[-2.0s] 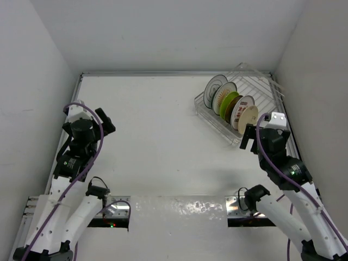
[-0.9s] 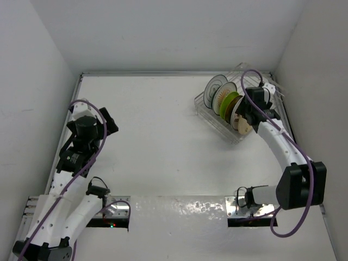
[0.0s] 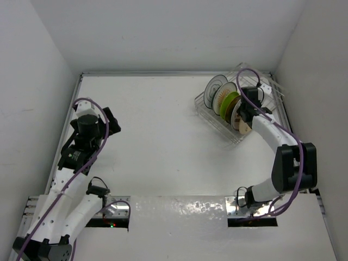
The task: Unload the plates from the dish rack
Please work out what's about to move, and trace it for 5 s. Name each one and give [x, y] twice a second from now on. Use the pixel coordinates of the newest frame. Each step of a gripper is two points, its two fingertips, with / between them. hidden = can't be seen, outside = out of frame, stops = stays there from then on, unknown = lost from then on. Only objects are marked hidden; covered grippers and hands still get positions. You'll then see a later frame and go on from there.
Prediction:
beige floral plate: [249, 120] [253, 108] [200, 84] [171, 112] [165, 114] stops
white plate with red characters: [243, 113] [243, 113] [243, 113] [243, 113] [243, 113] [243, 113] [243, 113] [243, 112] [244, 109] [241, 93] [171, 104]
robot's left gripper: [94, 127]/[114, 119] [94, 127]/[114, 119] [84, 129]/[104, 119] [74, 133]/[93, 120] [74, 133]/[93, 120] [79, 131]/[98, 119] [86, 128]/[105, 118] [88, 127]/[108, 117] [89, 127]/[108, 117] [92, 126]/[111, 117] [103, 103]/[118, 94]
robot's right gripper: [246, 111]/[246, 111] [254, 94]/[254, 94] [188, 73]/[188, 73] [164, 121]/[164, 121] [150, 119]/[158, 108] [181, 82]/[200, 78] [239, 98]/[252, 103] [238, 101]/[240, 102] [243, 101]/[243, 101] [244, 77]/[244, 77] [179, 119]/[179, 119]

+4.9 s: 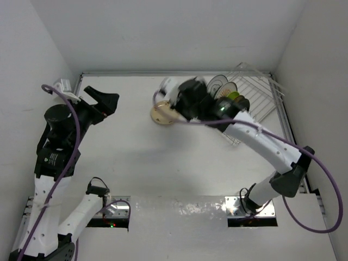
white plate with red characters: [172, 95] [169, 144] [170, 147] stops
black plate: [240, 113] [240, 113] [240, 113] [240, 113] [240, 113] [240, 113] [240, 112] [241, 106] [220, 94] [164, 124] [155, 124]
robot's left gripper: [101, 103]/[117, 94] [86, 113]/[102, 100] [80, 126]/[98, 113] [85, 129]/[103, 118] [92, 127]/[110, 118] [93, 127]/[112, 118] [93, 126]/[112, 118] [96, 126]/[115, 118] [107, 103]/[121, 95] [139, 124]/[146, 113] [143, 123]/[143, 123]
robot's right gripper: [183, 105]/[183, 105] [174, 150]/[174, 150] [164, 165]/[167, 151] [194, 109]/[214, 107] [243, 97]/[252, 102] [238, 99]/[244, 102] [239, 105]/[240, 105] [243, 97]/[243, 97] [204, 89]/[204, 89] [165, 139]/[165, 139] [153, 140]/[153, 139]

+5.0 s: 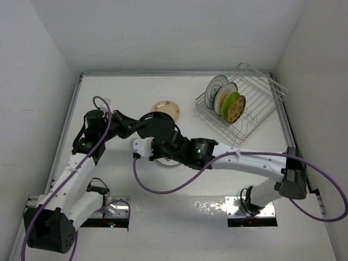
black plate: [156, 125] [147, 114] [160, 106] [166, 111] stops
yellow plate with brown rim: [235, 109] [235, 109] [235, 109] [235, 109] [235, 109] [235, 109] [236, 109] [238, 101] [231, 74] hidden [161, 119]
robot's left gripper: [143, 123]/[143, 123] [134, 114]/[134, 114] [147, 103]/[147, 103] [150, 110]/[157, 105] [131, 103]/[144, 94] [123, 124]/[140, 121] [122, 129]/[140, 128] [122, 129]/[139, 127] [129, 108]/[143, 102] [146, 118]/[154, 107] [151, 117]/[151, 117]
robot's right gripper: [153, 140]/[153, 139] [166, 136]/[179, 118] [198, 129]/[219, 118] [207, 126]/[228, 121] [219, 106]/[238, 111] [230, 99]/[238, 104] [234, 101]/[236, 102] [239, 93]/[239, 93] [221, 70]/[221, 70] [176, 126]/[176, 126] [158, 135]/[158, 126]

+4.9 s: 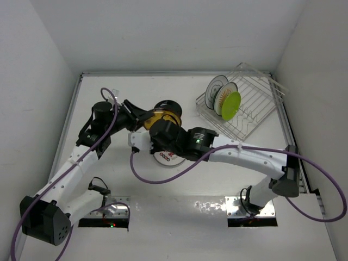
yellow plate with brown rim: [162, 121] [157, 114] [162, 111] [166, 111] stops
lime green plate: [231, 106] [231, 106] [231, 106] [231, 106] [231, 106] [231, 106] [232, 106] [214, 103] [193, 108] [167, 129] [160, 121]
robot's left gripper: [151, 117]/[152, 114] [147, 112]/[147, 112] [151, 105]/[152, 104] [151, 113]/[164, 104] [123, 104]/[140, 97] [116, 129]/[135, 127] [116, 130]/[136, 127] [114, 127]/[133, 122] [133, 108]/[145, 101] [145, 127]/[153, 121] [148, 122]/[148, 122]
robot's right gripper: [159, 132]/[159, 132] [178, 134]/[190, 116] [202, 131]/[220, 120] [208, 119]/[228, 114] [226, 100]/[237, 105] [228, 98]/[232, 99] [232, 99]/[232, 99] [242, 84]/[242, 84] [183, 127]/[183, 127] [165, 143]/[165, 143] [162, 145]/[167, 126]

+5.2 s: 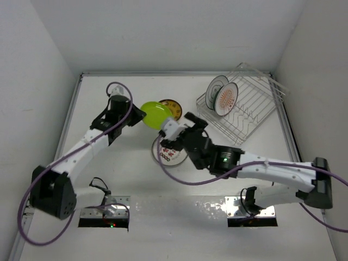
lime green plate: [157, 115] [159, 109] [168, 110] stops
white plate with orange sunburst: [226, 99] [226, 99] [226, 99] [226, 99] [226, 99] [228, 96] [222, 94] [191, 124] [172, 127] [166, 134] [166, 145]
robot's left gripper: [143, 113]/[143, 113] [147, 108]/[149, 107] [150, 116]/[164, 108] [121, 111]/[140, 106] [117, 131]/[137, 129] [117, 130]/[136, 128] [112, 124]/[131, 120] [136, 119]/[147, 112] [149, 133]/[155, 128] [150, 135]/[150, 135] [150, 148]/[153, 146]
robot's right gripper: [174, 130]/[190, 113] [202, 120]/[224, 111] [204, 113]/[224, 109] [222, 89]/[231, 93] [224, 87]/[225, 88] [228, 88]/[228, 88] [222, 61]/[222, 61] [184, 138]/[184, 138] [164, 141]/[164, 141] [170, 149]/[178, 131] [201, 126]/[223, 118]

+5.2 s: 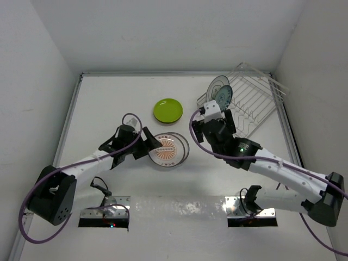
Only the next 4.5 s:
blue patterned plate: [222, 99] [222, 99] [222, 99] [222, 99] [225, 90] [228, 79] hidden [179, 142] [174, 142] [170, 145]
robot's left gripper: [150, 151]/[161, 145] [140, 139]/[156, 133] [117, 128]/[137, 126] [117, 133]/[138, 131] [117, 132]/[138, 131] [117, 128]/[137, 125] [149, 141]/[161, 134] [150, 149]/[161, 141] [148, 149]/[159, 140] [147, 142]/[157, 134]
robot's right gripper: [202, 126]/[223, 119] [212, 102]/[231, 108] [219, 88]/[226, 93] [218, 92]/[221, 94] [223, 90]/[223, 90] [221, 70]/[221, 70] [189, 149]/[189, 149] [176, 149]/[176, 149] [172, 150]/[172, 150] [168, 155]/[168, 155]

